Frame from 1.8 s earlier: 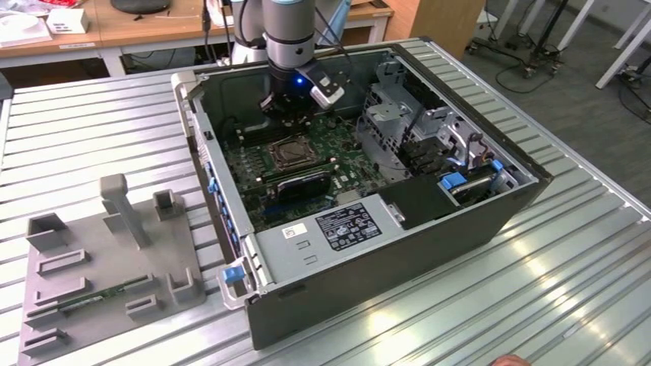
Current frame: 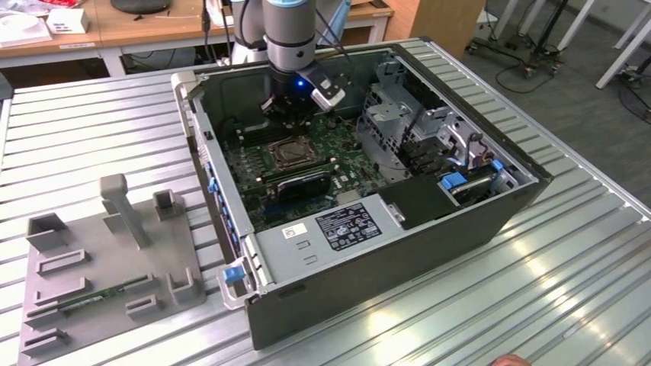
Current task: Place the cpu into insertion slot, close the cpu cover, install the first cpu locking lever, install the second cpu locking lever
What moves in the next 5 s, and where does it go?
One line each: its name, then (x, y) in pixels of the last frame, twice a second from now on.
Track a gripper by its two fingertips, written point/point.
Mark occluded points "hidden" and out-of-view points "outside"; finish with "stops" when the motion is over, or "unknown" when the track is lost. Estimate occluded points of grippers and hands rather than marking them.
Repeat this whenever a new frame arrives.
gripper: (296, 135)/(296, 135) (296, 135)/(296, 135) (297, 136)/(296, 136) (297, 136)/(296, 136) (297, 135)/(296, 135) (297, 132)/(296, 132) (297, 129)/(296, 129) (297, 125)/(296, 126) (297, 121)/(296, 121) (297, 117)/(297, 117) (296, 113)/(296, 114)

